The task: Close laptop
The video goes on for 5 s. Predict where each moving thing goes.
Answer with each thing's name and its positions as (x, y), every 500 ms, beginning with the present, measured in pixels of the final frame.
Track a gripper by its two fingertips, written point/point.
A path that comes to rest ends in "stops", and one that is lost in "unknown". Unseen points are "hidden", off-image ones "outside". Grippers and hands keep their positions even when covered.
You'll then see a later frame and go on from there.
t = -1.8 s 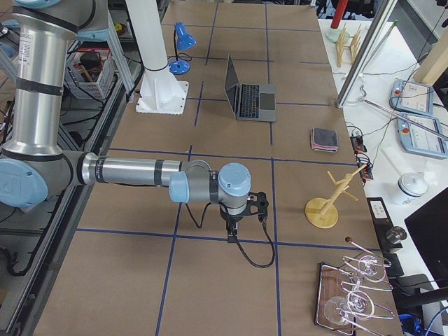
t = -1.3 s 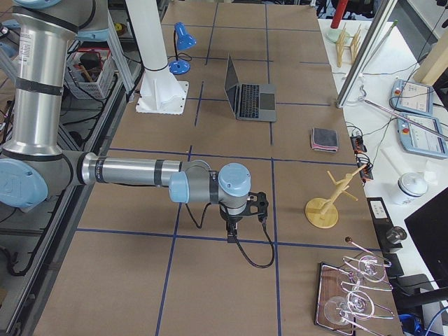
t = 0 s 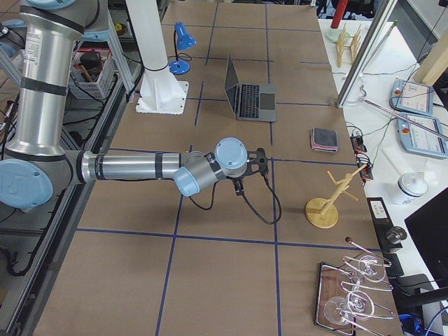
robot's left gripper: (260, 2)/(256, 7) (256, 18)/(251, 21) (246, 34)/(243, 37) (234, 47)/(230, 49) (223, 58)/(219, 59) (216, 66)/(213, 66) (215, 69)/(215, 69) (219, 68)/(219, 68) (223, 67)/(223, 67) (228, 66)/(228, 66) (233, 66)/(233, 66)
robot's right gripper: (235, 165)/(239, 187) (235, 143)/(237, 163) (227, 123)/(227, 142) (215, 113)/(214, 131) (207, 104)/(206, 121) (209, 95)/(209, 106) (212, 91)/(212, 91) (216, 89)/(216, 89) (224, 91)/(224, 91) (227, 91)/(227, 91) (231, 90)/(231, 90)

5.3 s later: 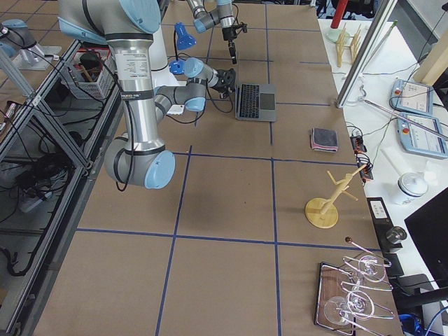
robot's left gripper: (235, 65)/(235, 65) (238, 65)/(238, 65) (243, 66)/(243, 66) (245, 68)/(245, 68) (250, 72)/(250, 72) (253, 79)/(253, 79) (253, 83)/(253, 83) (254, 81)/(254, 82) (257, 65)/(259, 68) (259, 43)/(259, 46) (263, 18)/(260, 23)
robot's right gripper: (234, 91)/(234, 91) (238, 92)/(238, 92) (243, 92)/(243, 92) (249, 96)/(249, 96) (254, 101)/(254, 101) (257, 108)/(257, 108) (258, 115)/(258, 115) (257, 114)/(257, 115) (256, 110)/(253, 120) (254, 123)/(253, 138) (250, 153)/(253, 171)

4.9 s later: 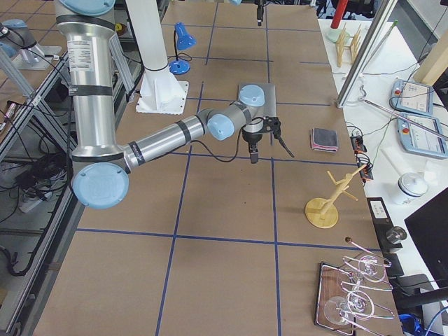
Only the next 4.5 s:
robot's left gripper: (261, 25)/(260, 29) (262, 0)/(258, 6) outside/(251, 1) outside/(244, 2) stops
robot's right gripper: (251, 145)/(253, 162) (247, 174)/(253, 193) (235, 201)/(239, 224) (229, 208)/(230, 233) stops

